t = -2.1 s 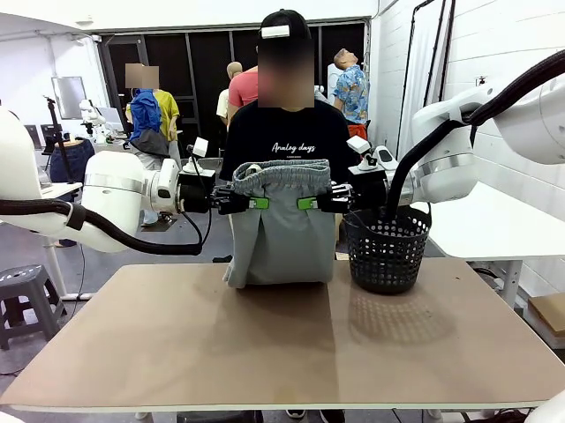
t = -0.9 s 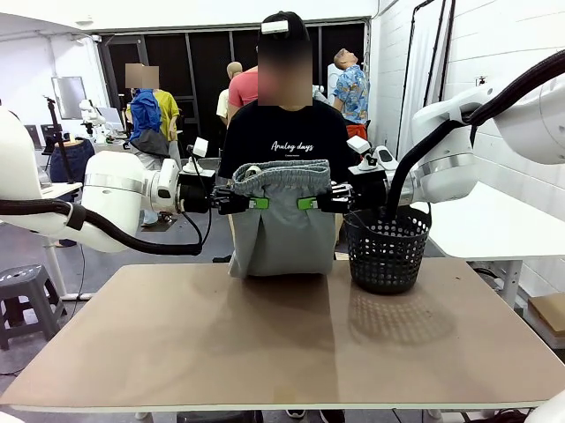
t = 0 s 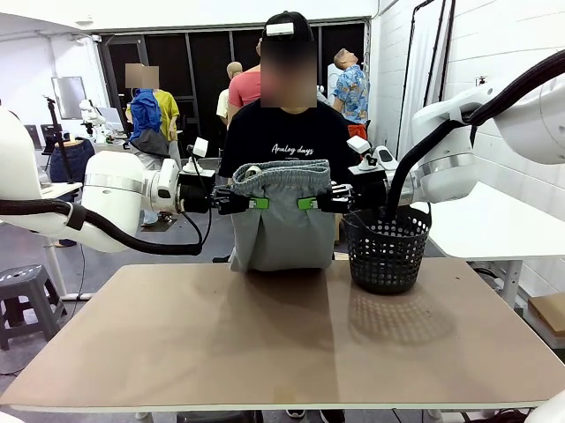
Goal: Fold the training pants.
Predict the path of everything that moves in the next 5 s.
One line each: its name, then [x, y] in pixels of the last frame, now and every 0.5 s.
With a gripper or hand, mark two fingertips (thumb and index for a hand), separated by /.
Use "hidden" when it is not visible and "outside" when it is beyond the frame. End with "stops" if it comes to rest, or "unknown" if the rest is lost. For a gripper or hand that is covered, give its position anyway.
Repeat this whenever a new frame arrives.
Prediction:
grey training pants: [282, 217] [283, 225] [283, 229] [284, 229] [284, 231] [283, 233] [282, 233] [282, 232] [282, 230] [282, 230] [282, 236]
hand on the left: outside outside outside [252, 169]/[252, 164] [249, 168]/[246, 162] [245, 163]/[240, 158] [244, 162]/[239, 158] [247, 161]/[245, 159] [250, 158]/[253, 160] [253, 157]/[258, 161] [252, 156]/[253, 162]
hand on the right: outside outside outside [313, 165]/[309, 157] outside outside outside outside outside [321, 161]/[316, 161] [314, 162]/[314, 170]

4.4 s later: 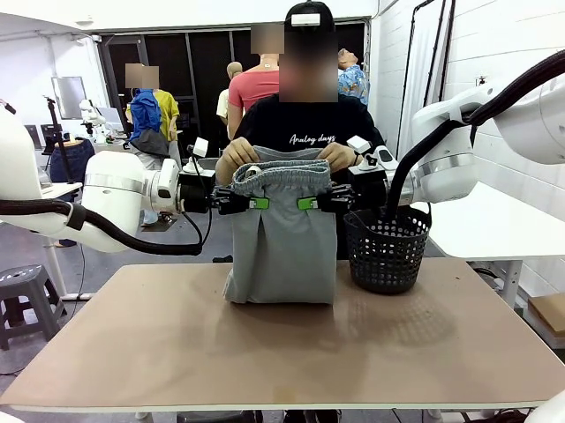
grey training pants: [282, 229] [282, 235] [282, 240] [282, 243] stops
hand on the left: [253, 157]/[259, 160] [252, 156]/[254, 161] [251, 155]/[249, 162] [255, 153]/[252, 154] [280, 153]/[281, 139] [299, 159]/[302, 153] [297, 168]/[294, 178] [296, 170]/[292, 184] stops
hand on the right: [322, 161]/[317, 159] [315, 162]/[315, 168] [308, 163]/[312, 178] [303, 164]/[307, 184] [302, 166]/[298, 187] [301, 164]/[296, 184] [305, 161]/[301, 175] outside outside outside outside

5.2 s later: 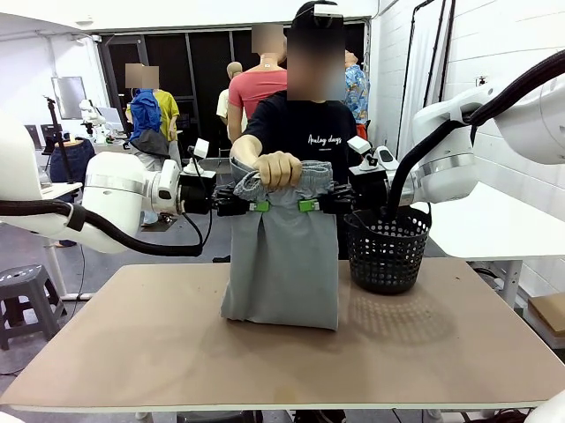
robot's left gripper: [269, 206]/[270, 202] [264, 209]/[265, 199] [256, 213]/[258, 199] [249, 215]/[250, 201] [243, 214]/[240, 200] [244, 217]/[238, 201] [238, 213]/[228, 196] [244, 221]/[238, 204] [244, 225]/[241, 207] [249, 232]/[248, 214] [256, 233]/[256, 215]
robot's right gripper: [298, 202]/[299, 206] [300, 198]/[305, 209] [303, 198]/[309, 210] [311, 200]/[314, 213] [320, 196]/[318, 208] [318, 199]/[316, 212] [318, 201]/[316, 213] [316, 204]/[317, 216] [314, 212]/[319, 225] [308, 216]/[313, 229] [303, 214]/[308, 227]

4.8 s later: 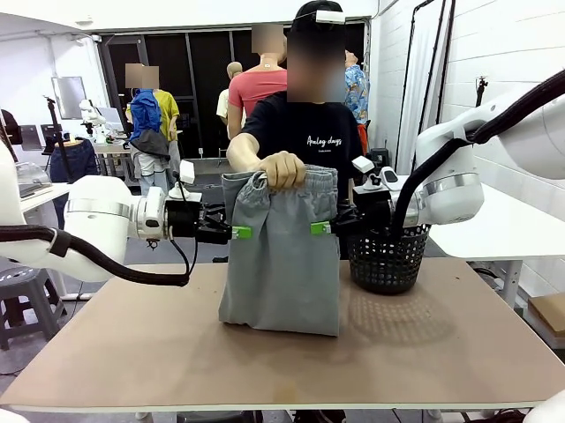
hand on the left: [303, 173]/[298, 187] [302, 173]/[297, 188] [301, 174]/[296, 189] [300, 174]/[296, 190] [300, 174]/[297, 191] [308, 172]/[302, 189] [319, 158]/[306, 158] outside outside outside outside
robot's left gripper: [252, 233]/[251, 214] [264, 231]/[264, 215] [268, 221]/[269, 209] [268, 217]/[268, 212] [270, 217]/[270, 216] stops
robot's right gripper: [305, 215]/[310, 228] [299, 212]/[303, 226] [294, 214]/[297, 226] [292, 216]/[293, 220] stops

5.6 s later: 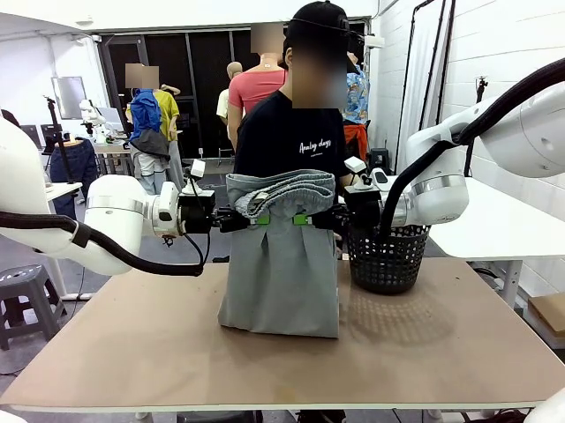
grey training pants: [280, 254] [280, 254] [280, 249] [279, 233] [276, 210] [275, 201] [275, 221] [272, 246] [272, 260] [273, 273] [273, 275]
black perforated basket: [387, 247] [389, 222] [409, 196] [427, 188] [443, 193] [454, 197] stops
hand on the left: outside [371, 219]/[380, 233] outside outside outside [451, 198]/[463, 210] outside outside outside outside outside
robot's left gripper: [270, 218]/[270, 217] [270, 218]/[270, 217] [271, 216]/[271, 215] [270, 179]/[270, 178] [266, 142]/[266, 141] [266, 143]/[265, 143] [267, 172]/[267, 171] [260, 208]/[261, 208] [259, 246]/[259, 247] [259, 250]/[260, 250] [258, 258]/[258, 258]
robot's right gripper: [293, 218]/[293, 219] [293, 218]/[293, 219] [292, 216]/[293, 218] [290, 186]/[290, 187] [283, 150]/[284, 151] [283, 151]/[283, 153] [288, 182]/[288, 183] [288, 211]/[289, 212] [289, 252]/[290, 252] [287, 252]/[288, 252] [288, 258]/[288, 257]

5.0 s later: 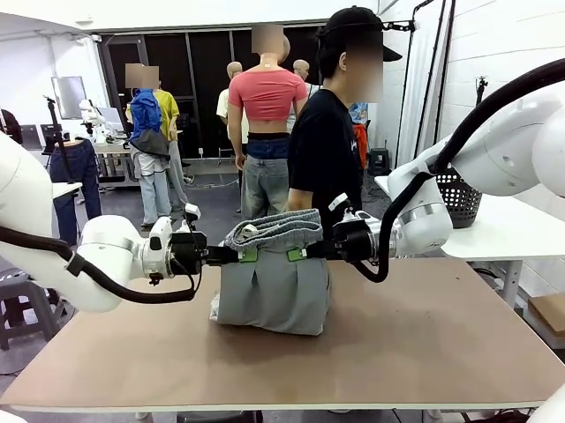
grey training pants: [273, 275] [273, 294] [270, 298] [270, 295] [270, 292] [270, 300] stops
robot's left gripper: [258, 258]/[258, 258] [256, 282]/[257, 283] [255, 274]/[255, 275] [256, 272]/[256, 273] [257, 267]/[256, 268] [258, 277]/[258, 278] [258, 279]/[258, 280] [259, 276]/[259, 277] [259, 284]/[259, 285] [249, 282]/[246, 288] [232, 267]/[224, 282]
robot's right gripper: [288, 258]/[288, 257] [288, 281]/[288, 280] [282, 277]/[282, 276] [281, 273]/[280, 273] [280, 268]/[279, 267] [280, 277]/[280, 276] [281, 280]/[280, 279] [282, 278]/[282, 276] [283, 284]/[282, 283] [295, 287]/[291, 281] [320, 276]/[310, 263]

